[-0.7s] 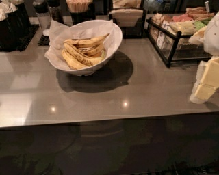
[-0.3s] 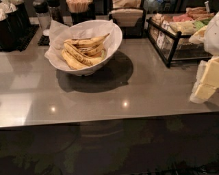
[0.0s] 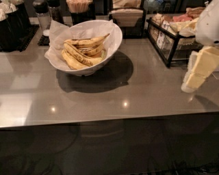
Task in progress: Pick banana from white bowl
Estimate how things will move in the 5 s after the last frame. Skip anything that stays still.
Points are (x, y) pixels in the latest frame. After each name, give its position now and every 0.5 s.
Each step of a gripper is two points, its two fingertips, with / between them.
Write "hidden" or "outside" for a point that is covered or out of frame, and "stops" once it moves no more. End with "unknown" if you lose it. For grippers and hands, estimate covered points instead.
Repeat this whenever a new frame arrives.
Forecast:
spotted yellow banana: (87, 42) (87, 42) (87, 42) (87, 42) (87, 42) (87, 42) (87, 42) (87, 42) (87, 42) (87, 42) (82, 43)
robot gripper with pale yellow fingers: (186, 90)/(180, 33) (162, 70)/(153, 21) (145, 60)/(136, 16) (133, 57)/(124, 15) (120, 53)/(113, 14) (104, 49)/(97, 14) (97, 47)/(90, 15) (94, 47)/(89, 16) (91, 47)/(87, 18) (91, 52)/(89, 26) (86, 55)/(87, 34)

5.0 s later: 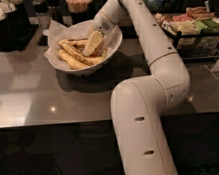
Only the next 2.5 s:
spotted yellow banana: (82, 43) (81, 43) (81, 42) (85, 38) (92, 29) (99, 22)
robot gripper with pale yellow fingers: (86, 55)/(87, 34) (85, 53)/(86, 38) (85, 52)/(86, 39) (88, 46)/(90, 34) (97, 39)/(99, 26) (105, 33)/(106, 20)

